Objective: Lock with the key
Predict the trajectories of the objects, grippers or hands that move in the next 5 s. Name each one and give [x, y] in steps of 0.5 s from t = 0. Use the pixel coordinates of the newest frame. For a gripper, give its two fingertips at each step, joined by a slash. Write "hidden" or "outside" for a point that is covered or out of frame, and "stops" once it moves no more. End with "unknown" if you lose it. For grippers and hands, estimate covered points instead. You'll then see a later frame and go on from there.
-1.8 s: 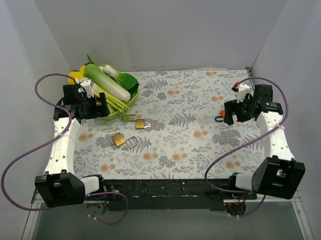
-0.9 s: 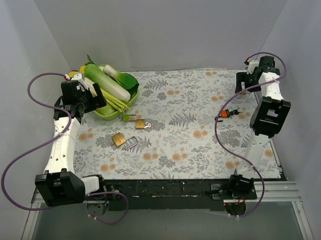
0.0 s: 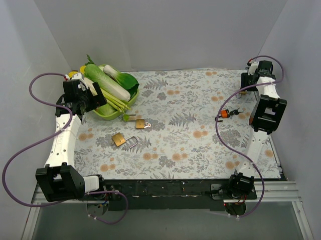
small brass padlock: [241, 92] [241, 92] [241, 92] [239, 88] [224, 86] [204, 102] [195, 113] [192, 116] [190, 117] [188, 118] [182, 121]
robot's left gripper: [88, 106]/[105, 99] [87, 106]/[104, 99] [87, 106]/[104, 99] [92, 103]/[109, 98] [126, 89]/[140, 97] [170, 109]/[172, 123] [187, 115]/[188, 125] [188, 118]/[188, 124] [189, 119]/[189, 122] [188, 120]/[188, 121] [182, 111]/[182, 112]
robot's right gripper: [241, 90]/[249, 90] [240, 92]/[248, 92] [240, 91]/[247, 91] [236, 93]/[242, 92] [230, 68]/[236, 69] [198, 104]/[203, 107] [193, 108]/[198, 111] [190, 111]/[195, 114] [188, 114]/[193, 117] [184, 113]/[194, 119] [208, 89]/[218, 86]

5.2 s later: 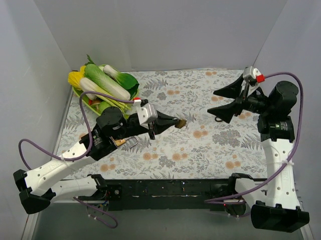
small brass padlock: [180, 122] [181, 131] [180, 124] [178, 123] [176, 123] [176, 124] [175, 125] [176, 127] [176, 127] [175, 128] [173, 128]
small silver key: [186, 125] [186, 136] [186, 130] hidden hidden hidden hidden hidden hidden hidden hidden
robot's left gripper: [178, 119]/[179, 120] [179, 127]/[179, 128] [179, 121]/[180, 122] [178, 118]/[179, 121] [162, 109]/[165, 118] [167, 119]/[168, 126] [172, 124]/[172, 125] [174, 126]/[174, 126] [176, 127]/[176, 128] [176, 130]/[176, 131] [169, 126]/[169, 126]
robot's right gripper: [208, 108]/[213, 92] [190, 134]/[186, 116] [181, 134]/[178, 123] [177, 126]/[177, 126] [177, 128]/[177, 128] [177, 130]/[177, 129] [176, 131]/[176, 130] [177, 132]/[177, 131] [176, 133]/[176, 132] [176, 135]/[176, 134] [174, 135]/[173, 130]

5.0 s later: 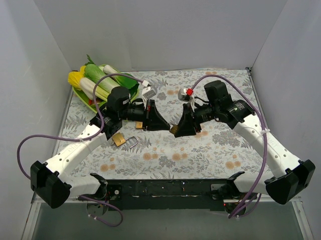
small brass padlock: [173, 128] [166, 122] [166, 121] [167, 121] [166, 102] [193, 117] [215, 144] [227, 144] [231, 146] stops
small silver key: hidden [173, 127] [173, 125] [174, 125] [187, 125] [218, 122] hidden hidden hidden hidden hidden
robot's left gripper: [170, 127]/[170, 127] [162, 120]/[162, 121] [163, 119]/[163, 120] [163, 118]/[163, 119] [163, 102]/[163, 102] [193, 118]/[193, 118] [213, 144]/[214, 144] [225, 142]/[226, 142] [229, 145]/[230, 144] stops
robot's right gripper: [174, 135]/[174, 132] [179, 125]/[180, 116] [173, 127]/[173, 121] [172, 125]/[172, 125] [186, 128]/[186, 128] [227, 124]/[227, 124] [237, 143]/[237, 143] [243, 144]/[243, 144] [243, 145]/[243, 145] [240, 143]/[247, 142] [234, 146]/[243, 140]

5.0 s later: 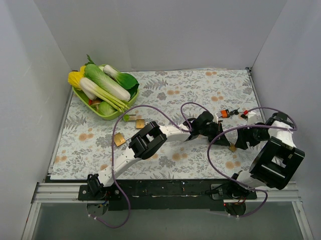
robot's left gripper: [229, 145]/[230, 145] [229, 145]/[230, 145] [228, 146]/[229, 145] [214, 139]/[224, 135] [196, 136]/[209, 132] [165, 117]/[178, 117] [130, 111]/[139, 123] [134, 116]/[137, 131] [140, 117]/[141, 132] [142, 123]/[142, 131] [160, 130]/[159, 139]
robot's right gripper: [235, 145]/[244, 140] [229, 150]/[236, 142] [230, 149]/[233, 145] [230, 149]/[234, 147] [231, 148]/[236, 147] [229, 141]/[240, 139] [219, 126]/[229, 120] [216, 129]/[226, 124] [216, 130]/[226, 125] [214, 130]/[222, 125] [208, 128]/[215, 126]

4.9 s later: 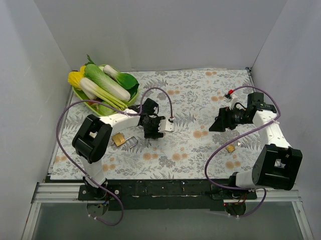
robot's left gripper: [156, 129]/[155, 138] [179, 129]/[177, 139] [184, 130]/[182, 140] [185, 128]/[184, 139] [172, 115]/[174, 133] [159, 110]/[163, 125] [172, 123]/[172, 129] [172, 128]/[172, 132] [172, 130]/[172, 132] stops
robot's right gripper: [209, 129]/[216, 126] [194, 130]/[199, 130] [184, 132]/[188, 132] [181, 133]/[183, 133] [183, 133]/[183, 133] [186, 124]/[186, 123] [186, 126]/[186, 125] [187, 125]/[187, 123] [187, 126]/[186, 124] [182, 126]/[182, 124] [179, 127]/[179, 125]

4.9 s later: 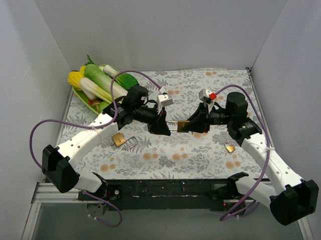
long-shackle brass padlock with key: [177, 126] [175, 128] [176, 130] [173, 137] [172, 141] [172, 140] [172, 140] [171, 141] stops
robot's left gripper: [172, 133]/[173, 134] [170, 136]/[171, 137] [170, 135]/[170, 136] [169, 132]/[169, 133] [168, 128]/[169, 129] [154, 122]/[161, 129] [150, 120]/[158, 126] [146, 118]/[153, 127] [158, 125]/[160, 142] [175, 136]/[174, 152] [178, 140]/[178, 148]
robot's right gripper: [179, 127]/[179, 125] [178, 131]/[178, 129] [181, 132]/[181, 130] [184, 136]/[184, 130] [184, 136]/[186, 130] [178, 146]/[183, 135] [175, 144]/[178, 131] [174, 146]/[175, 137] [183, 137]/[188, 127] [191, 140]/[195, 137] [193, 139]/[197, 135]

